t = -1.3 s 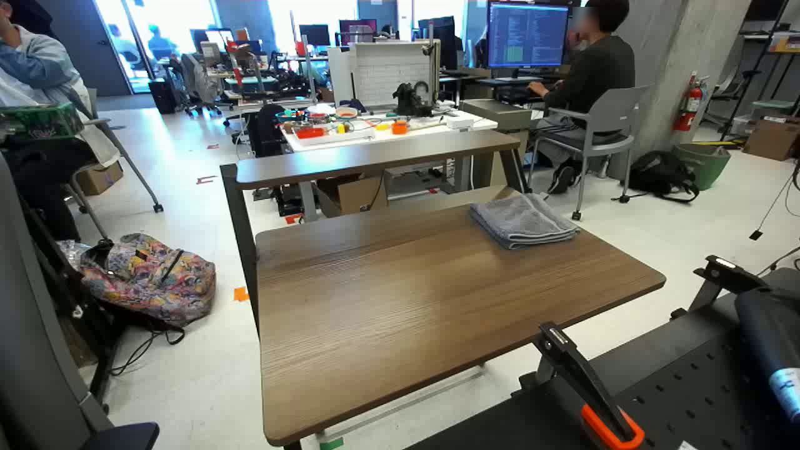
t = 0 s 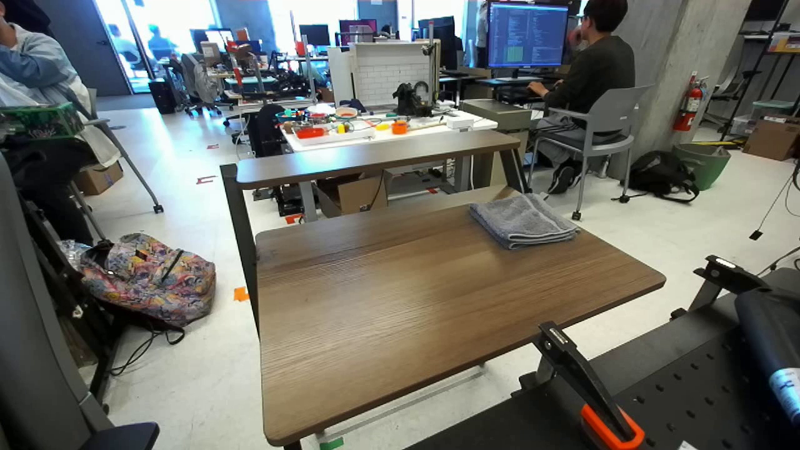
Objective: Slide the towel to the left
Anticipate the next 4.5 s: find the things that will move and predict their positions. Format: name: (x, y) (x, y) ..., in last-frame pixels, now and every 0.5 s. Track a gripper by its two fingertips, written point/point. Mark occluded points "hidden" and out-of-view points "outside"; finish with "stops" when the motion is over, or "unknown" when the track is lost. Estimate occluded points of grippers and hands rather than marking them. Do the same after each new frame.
folded gray towel: (524, 220) (524, 220) (524, 220) (524, 220) (524, 220) (524, 220) (524, 220) (513, 224) (484, 237) (459, 249)
robot gripper: outside outside (555, 37)/(624, 58) (541, 101)/(600, 117) (528, 138)/(580, 153) (515, 165)/(562, 179) (503, 193)/(548, 206) (487, 217)/(531, 225) (460, 235)/(501, 237) (438, 249)/(475, 248)

